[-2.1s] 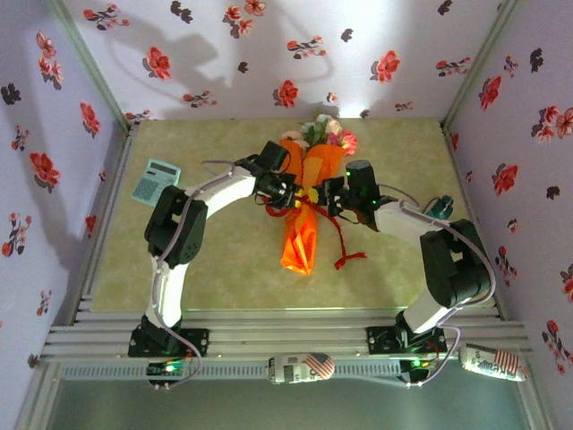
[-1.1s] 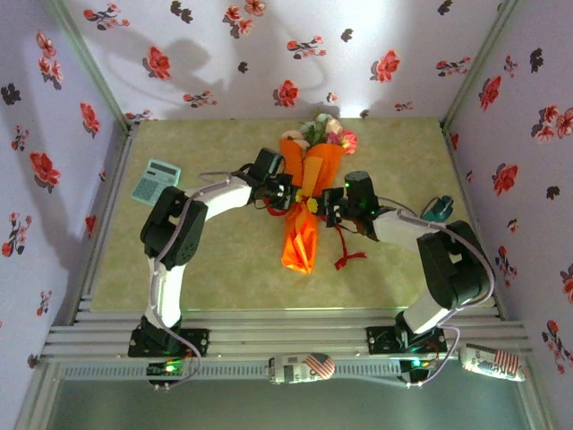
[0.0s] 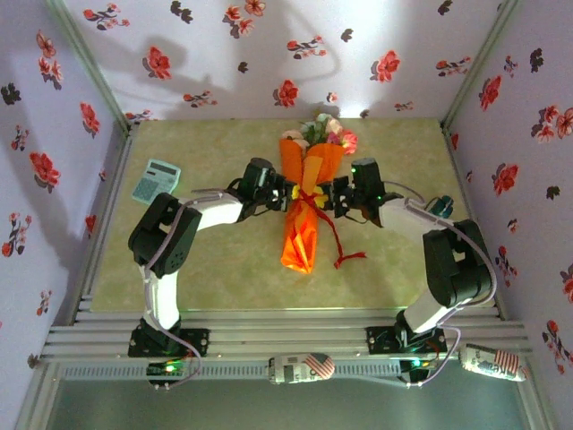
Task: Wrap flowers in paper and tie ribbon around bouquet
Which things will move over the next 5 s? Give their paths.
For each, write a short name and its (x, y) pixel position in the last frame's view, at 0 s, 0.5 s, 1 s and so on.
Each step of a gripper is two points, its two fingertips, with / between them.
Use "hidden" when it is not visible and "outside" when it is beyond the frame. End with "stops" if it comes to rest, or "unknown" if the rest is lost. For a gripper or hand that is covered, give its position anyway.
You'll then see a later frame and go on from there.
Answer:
robot's left gripper: (298, 189)/(298, 188) (296, 188)/(296, 188) (298, 186)/(298, 186) (298, 187)/(298, 187) (298, 188)/(298, 187) (298, 187)/(298, 187) (299, 188)/(299, 187) (299, 190)/(299, 187) (289, 205)/(291, 186) (273, 211)/(272, 187) (290, 206)/(290, 177)
robot's right gripper: (316, 191)/(316, 198) (309, 185)/(309, 193) (306, 187)/(306, 197) (306, 188)/(306, 193) (306, 187)/(305, 195) (306, 188)/(305, 193) (308, 188)/(308, 191) (309, 188)/(309, 189) (314, 186)/(314, 186) stops

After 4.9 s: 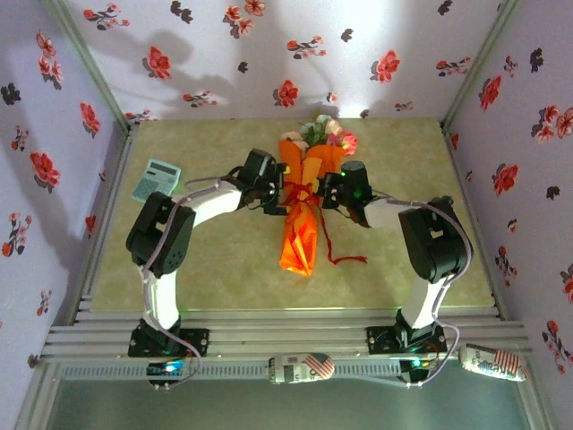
robot's left gripper: (289, 205)/(289, 175) (287, 207)/(287, 191) (283, 207)/(283, 199) (282, 206)/(282, 206) (280, 210)/(280, 210) (278, 210)/(278, 210) (275, 204)/(275, 204) (274, 204)/(274, 204) (274, 205)/(274, 205) (270, 203)/(270, 203) (269, 205)/(269, 204)
robot's right gripper: (314, 183)/(314, 184) (314, 182)/(314, 183) (314, 182)/(314, 183) (320, 187)/(320, 187) (332, 187)/(331, 188) (342, 193)/(342, 194) (353, 192)/(352, 192) (360, 193)/(360, 193) (362, 197)/(362, 197) (366, 196)/(365, 196) (367, 196)/(367, 196)

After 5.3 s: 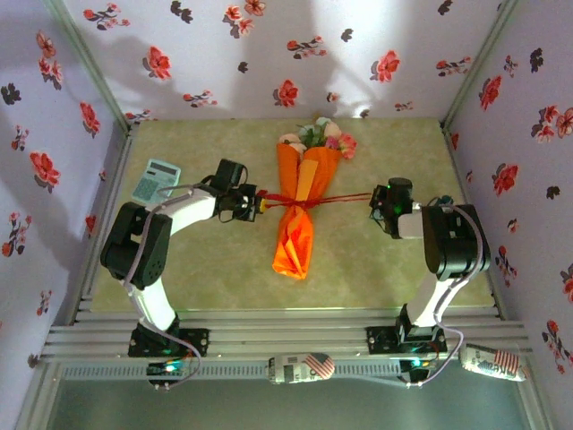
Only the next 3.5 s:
flower bouquet in orange paper: (305, 193) (305, 193) (309, 193) (322, 190) stops
red ribbon: (309, 200) (309, 199) (312, 200) (329, 198) stops
robot's left gripper: (264, 205)/(264, 205) (264, 206)/(264, 206) (257, 209)/(262, 189) (222, 191)/(238, 161) (198, 197)/(217, 170) (134, 231)/(167, 213) (140, 227)/(171, 216) (147, 218)/(177, 209)
robot's right gripper: (376, 194)/(375, 194) (376, 190)/(375, 190) (381, 171)/(378, 189) (394, 140)/(405, 170) (374, 161)/(393, 187) (401, 215)/(433, 228) (385, 206)/(416, 212) (388, 196)/(418, 203)

